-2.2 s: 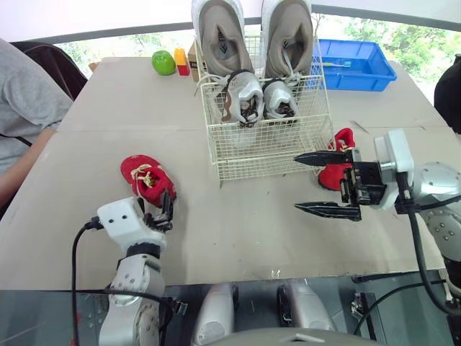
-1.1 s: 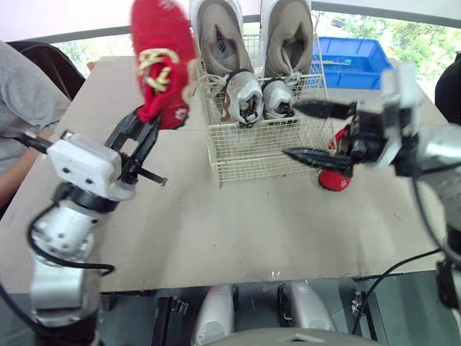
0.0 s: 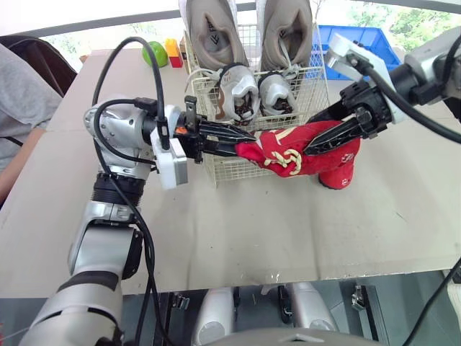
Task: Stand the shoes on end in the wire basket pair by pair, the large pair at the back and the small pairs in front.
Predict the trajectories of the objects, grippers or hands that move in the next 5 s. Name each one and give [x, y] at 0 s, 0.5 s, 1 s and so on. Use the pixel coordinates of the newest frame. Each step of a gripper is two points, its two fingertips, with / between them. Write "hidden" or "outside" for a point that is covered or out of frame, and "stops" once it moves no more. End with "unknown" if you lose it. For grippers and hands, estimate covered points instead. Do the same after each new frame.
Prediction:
small red shoe: [301, 149] [299, 126] [279, 58] [279, 67] [252, 70] [240, 91] [240, 128] [252, 141] [255, 139] [248, 137] [242, 136]
left gripper: [256, 138]/[249, 151] [227, 71]/[229, 119] [258, 112]/[262, 115] [262, 102]/[265, 100] [232, 96]/[236, 93] [220, 107]/[224, 108] [219, 138]/[223, 141] [213, 137]/[233, 165] [216, 132]/[235, 156] [220, 136]/[232, 150] [223, 141]/[228, 144]
right gripper: [306, 123]/[303, 151] [311, 109]/[307, 126] [293, 76]/[287, 73] [291, 86]/[286, 84] [331, 118]/[310, 157] [354, 136]/[330, 174] [346, 146]/[323, 182] [339, 150]/[318, 186] [332, 154]/[313, 190] stops

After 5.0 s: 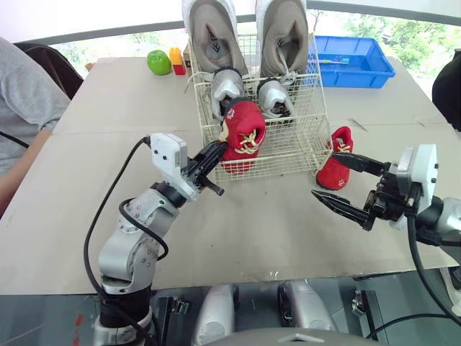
small red shoe: [242, 136] [236, 143] [244, 143] [260, 141] [263, 140] [259, 140] [251, 141] [242, 142] [235, 143] [229, 144] [222, 145]
left gripper: [223, 141]/[228, 144] [219, 153]/[223, 156] [210, 153]/[222, 159] [208, 147]/[230, 159] [230, 140]/[250, 160] [235, 136]/[252, 155] [229, 133]/[241, 148] [222, 130]/[230, 140] [218, 139]/[228, 150] [216, 155]/[231, 172] [214, 171]/[234, 193]
right gripper: [331, 155]/[311, 191] [328, 154]/[310, 190] [329, 154]/[310, 190] [331, 155]/[313, 190] [335, 156]/[317, 191] [336, 156]/[317, 192] [335, 156]/[315, 193] [333, 156]/[313, 193] [337, 156]/[316, 191] [343, 155]/[323, 186] [349, 154]/[329, 182]

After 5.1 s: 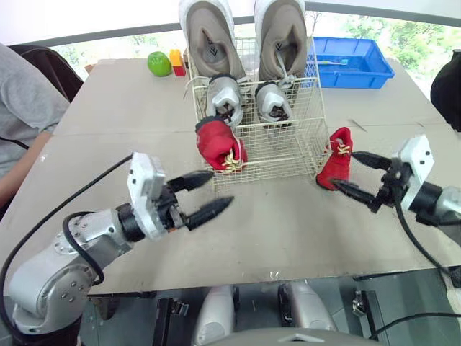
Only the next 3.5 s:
small red shoe: [336, 159] [336, 159] [342, 158] [354, 136] [333, 83] [322, 103] [311, 123] [304, 136]
left gripper: [214, 174]/[234, 197] [271, 195]/[292, 241] [288, 191]/[314, 236] [243, 176]/[260, 208] [236, 178]/[254, 209] [232, 175]/[251, 205] [228, 172]/[248, 201] [225, 171]/[246, 198]
right gripper: [351, 154]/[331, 181] [345, 145]/[341, 151] [350, 150]/[349, 152] [367, 126]/[365, 130] [355, 80]/[348, 86] [346, 103]/[331, 116] [337, 126]/[315, 146] [331, 140]/[305, 164]

